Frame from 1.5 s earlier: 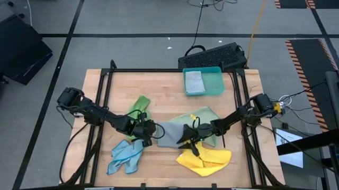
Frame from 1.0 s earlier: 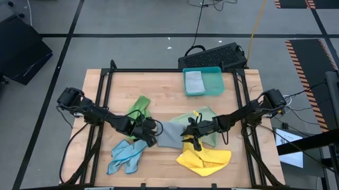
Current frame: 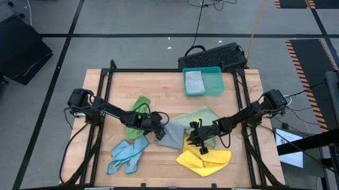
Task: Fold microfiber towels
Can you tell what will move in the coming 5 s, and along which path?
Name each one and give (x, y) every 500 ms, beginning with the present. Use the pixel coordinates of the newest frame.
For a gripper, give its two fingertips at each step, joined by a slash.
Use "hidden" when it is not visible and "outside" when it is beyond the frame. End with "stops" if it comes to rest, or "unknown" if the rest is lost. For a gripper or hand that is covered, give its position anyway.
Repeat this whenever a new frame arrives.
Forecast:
grey towel: (171, 135) (170, 133) (170, 132) (169, 132) (169, 132) (169, 132) (169, 134) (169, 136) (169, 137) (176, 128) (191, 97)
robot's left gripper: (160, 126)/(163, 129) (164, 124)/(164, 124) (160, 120)/(160, 121) (161, 117)/(163, 121) (165, 110)/(167, 119) (164, 119)/(164, 124) (166, 123)/(166, 123) (166, 128)/(166, 128) (166, 130)/(166, 130) (166, 129)/(166, 132) (167, 115)/(170, 123)
robot's right gripper: (188, 144)/(187, 141) (190, 144)/(189, 141) (189, 145)/(188, 142) (186, 139)/(186, 136) (189, 131)/(189, 125) (193, 125)/(194, 118) (180, 124)/(181, 117) (171, 132)/(171, 125) (171, 134)/(171, 130) (177, 126)/(177, 126) (196, 91)/(196, 91)

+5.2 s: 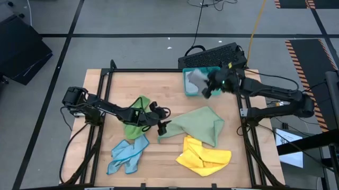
grey towel: (198, 80) (199, 77) (201, 73) (198, 75) (206, 78) (207, 79) (208, 80) stops
robot's right gripper: (203, 79)/(204, 79) (203, 69)/(203, 69) (204, 72)/(204, 72) (201, 74)/(201, 74) (211, 77)/(211, 77) (214, 78)/(215, 78) (214, 76)/(220, 73) (207, 84)/(209, 83) (209, 87)/(209, 87) (204, 83)/(204, 83) (208, 85)/(208, 85)

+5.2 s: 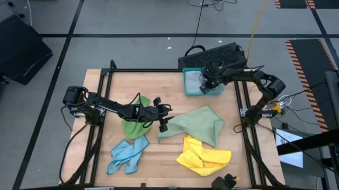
robot's left gripper: (173, 110)/(174, 116) (173, 110)/(174, 116) (173, 110)/(174, 116) (173, 110)/(174, 116) (173, 110)/(174, 116) (173, 110)/(174, 116) (175, 109)/(177, 115) (170, 123)/(172, 129) (172, 135)/(175, 141) (179, 137)/(181, 144) (180, 126)/(184, 134)
robot's right gripper: (206, 86)/(206, 86) (203, 80)/(203, 80) (201, 84)/(201, 84) (202, 81)/(202, 81) (203, 82)/(203, 82) (206, 83)/(206, 83) (206, 106)/(206, 106) (202, 119)/(202, 119) (203, 124)/(203, 124) (203, 128)/(203, 128) (203, 130)/(203, 130)

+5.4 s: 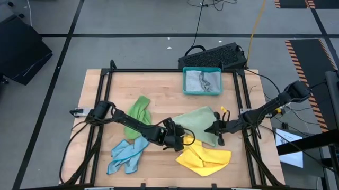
robot's left gripper: (179, 126)/(183, 136) (180, 129)/(183, 136) (181, 131)/(184, 138) (182, 132)/(185, 139) (187, 133)/(190, 140) (196, 133)/(198, 140) (201, 135)/(203, 145) (201, 134)/(204, 144) (206, 133)/(210, 143) (204, 128)/(208, 137) (204, 125)/(207, 132)
robot's right gripper: (204, 131)/(204, 131) (208, 137)/(207, 135) (215, 140)/(214, 133) (219, 133)/(218, 126) (219, 140)/(217, 131) (213, 139)/(212, 139) (208, 130)/(208, 130) (207, 126)/(207, 126) (207, 126)/(207, 126) (207, 128)/(207, 127) (207, 129)/(207, 129)

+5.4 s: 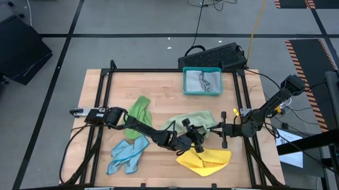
robot's left gripper: (204, 126)/(207, 131) (202, 122)/(206, 129) (204, 118)/(208, 125) (206, 122)/(206, 123) (197, 126)/(197, 126) (198, 125)/(198, 126) (199, 123)/(199, 124) (197, 133)/(197, 133) (197, 133)/(197, 133) (193, 135)/(193, 138) (193, 132)/(199, 143)
robot's right gripper: (207, 130)/(207, 129) (207, 129)/(207, 129) (207, 129)/(207, 129) (207, 127)/(207, 126) (209, 137)/(208, 131) (205, 135)/(204, 127) (206, 147)/(204, 143) (206, 135)/(206, 128) (205, 146)/(203, 142) (202, 132)/(202, 132) (204, 127)/(204, 126)

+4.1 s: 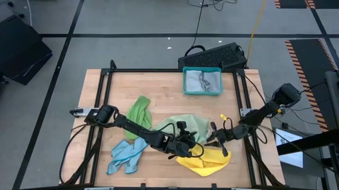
robot's left gripper: (196, 133)/(196, 134) (191, 135)/(193, 139) (194, 130)/(200, 141) (197, 120)/(204, 129) (199, 128)/(199, 128) (198, 141)/(198, 141) (198, 142)/(198, 142) (198, 142)/(198, 142) (190, 128)/(192, 134) (185, 132)/(190, 139) (196, 138)/(199, 145)
robot's right gripper: (203, 145)/(203, 143) (202, 132)/(202, 132) (204, 125)/(205, 125) (204, 123)/(204, 123) (203, 130)/(204, 127) (204, 147)/(203, 138) (203, 147)/(200, 141) (201, 143)/(201, 143) (203, 125)/(203, 125) (211, 105)/(211, 105) (212, 104)/(212, 104)

